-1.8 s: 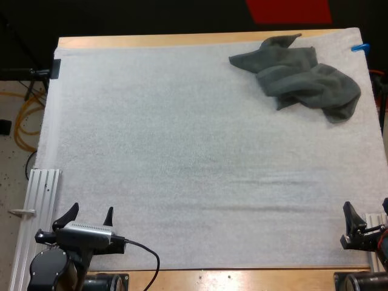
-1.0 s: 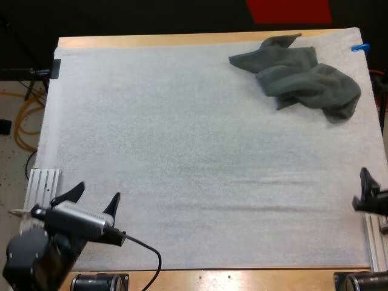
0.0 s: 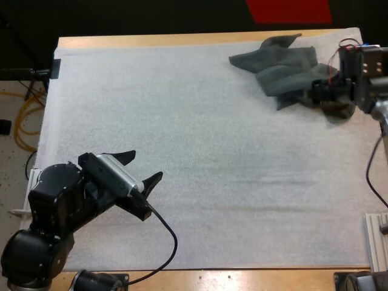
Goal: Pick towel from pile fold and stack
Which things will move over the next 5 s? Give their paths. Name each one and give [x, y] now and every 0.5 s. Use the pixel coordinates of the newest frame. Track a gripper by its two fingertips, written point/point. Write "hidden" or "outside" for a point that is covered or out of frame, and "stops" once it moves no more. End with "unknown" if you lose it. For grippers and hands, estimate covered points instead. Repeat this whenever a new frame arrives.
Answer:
dark gray towel: [312, 89] [312, 89] [315, 90] [318, 106] [274, 153] [232, 136] [229, 133] stops
robot's left gripper: [136, 155]/[161, 172] [142, 159]/[165, 174] [143, 160]/[166, 175] [143, 160]/[166, 175] [147, 169]/[168, 185] [147, 170]/[168, 186] [147, 176]/[168, 191] [146, 183]/[167, 197] stops
robot's right gripper: [318, 92]/[348, 79] [317, 99]/[329, 96] [333, 72]/[333, 72] [353, 51]/[353, 51] [280, 122]/[280, 122] [228, 115]/[239, 107] [239, 122]/[264, 103] [262, 159]/[286, 142] [248, 162]/[272, 154] [249, 161]/[268, 156] [262, 151]/[266, 151]

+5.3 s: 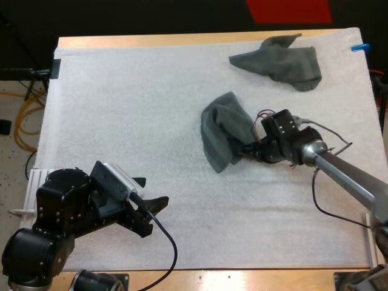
dark gray towel: [229, 132] [246, 115] [282, 95] [239, 141] [215, 179] [212, 181] [212, 181] [212, 181] [216, 182] [221, 185] [234, 194]
robot's left gripper: [146, 183]/[167, 197] [146, 183]/[167, 197] [146, 183]/[167, 197] [146, 183]/[167, 198] [146, 183]/[167, 198] [142, 200]/[163, 214] [129, 221]/[151, 235] [129, 220]/[151, 235] [129, 220]/[151, 235] [129, 220]/[151, 235] [139, 214]/[159, 233]
robot's right gripper: [258, 150]/[259, 150] [267, 82]/[268, 81] [308, 58]/[309, 58] [219, 156]/[219, 155] [195, 206]/[196, 205] [203, 202]/[220, 178] [244, 175]/[264, 158] [241, 188]/[254, 179] [236, 188]/[249, 180] [252, 190]/[253, 189] [279, 192]/[280, 191]

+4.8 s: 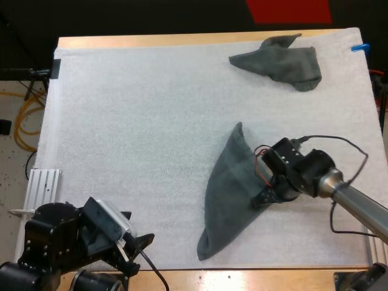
dark gray towel: [233, 194] [235, 194] [235, 194] [235, 194] [235, 194] [235, 194] [235, 194] [236, 194] [236, 189] [236, 181] [235, 173]
robot's left gripper: [130, 217]/[151, 235] [159, 213]/[176, 236] [192, 231]/[205, 257] [201, 248]/[215, 274] [210, 250]/[226, 273] [206, 245]/[223, 265] [208, 248]/[223, 265] [216, 256]/[217, 256] [224, 229]/[224, 229] [210, 170]/[211, 171] [189, 188]/[189, 188]
robot's right gripper: [276, 191]/[277, 190] [279, 192]/[280, 191] [279, 192]/[280, 191] [279, 192]/[280, 191] [279, 192]/[280, 191] [279, 192]/[280, 191] [279, 192]/[280, 191] [279, 192]/[280, 191] [290, 167]/[291, 167] [285, 129]/[286, 128] [284, 157]/[285, 156]

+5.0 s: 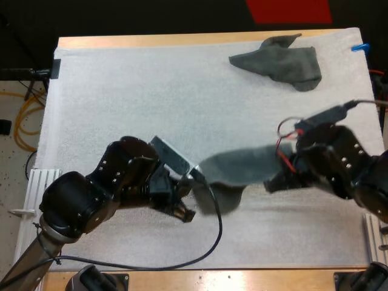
dark gray towel: [235, 173] [231, 180] [226, 187] [226, 180] [226, 170] [221, 164] stops
robot's left gripper: [189, 188]/[189, 188] [179, 208]/[179, 208] [189, 154]/[189, 154] [184, 144]/[184, 144] [180, 135]/[181, 136] [169, 110]/[185, 114] [150, 92]/[169, 98] [118, 129]/[140, 136] [105, 186]/[126, 191] [120, 204]/[139, 208] [125, 201]/[143, 205]
robot's right gripper: [284, 157]/[285, 156] [274, 192]/[275, 191] [263, 146]/[264, 145] [258, 131]/[259, 131] [255, 116]/[258, 116] [249, 94]/[272, 86] [266, 91]/[291, 79] [295, 120]/[323, 106] [313, 180]/[340, 170] [296, 200]/[321, 196] [274, 193]/[296, 192]

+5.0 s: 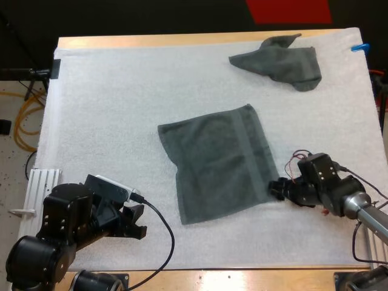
robot's left gripper: [125, 201]/[143, 205] [125, 200]/[143, 205] [143, 205]/[159, 210] [168, 200]/[183, 205] [178, 217]/[192, 214] [184, 216]/[197, 212] [192, 217]/[201, 213] [193, 218]/[193, 218] [178, 220]/[178, 220] [192, 215]/[206, 230] [192, 212]/[207, 224]
robot's right gripper: [274, 193]/[296, 192] [274, 193]/[286, 193] [283, 198]/[284, 198] [285, 199]/[286, 199] stops

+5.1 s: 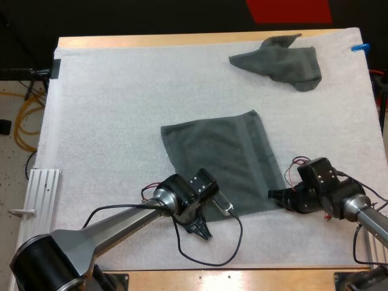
dark gray towel: [222, 167] [226, 172] [232, 189] [226, 173] [226, 172] stops
robot's left gripper: [193, 214]/[205, 224] [204, 225]/[204, 225] [213, 243]/[213, 244] [209, 186]/[210, 186] [193, 180]/[194, 180] [182, 174]/[185, 174] [178, 161]/[191, 165] [157, 135]/[172, 140] [145, 166]/[159, 169] [137, 182]/[157, 185] [138, 187]/[159, 190]
robot's right gripper: [285, 201]/[286, 201] [288, 199]/[289, 199] [297, 207]/[298, 206] [272, 165]/[273, 165] [271, 153]/[272, 153] [273, 147]/[274, 148] [251, 126]/[274, 124] [271, 119]/[297, 106] [287, 134]/[314, 120] [296, 136]/[321, 128] [283, 151]/[301, 146]

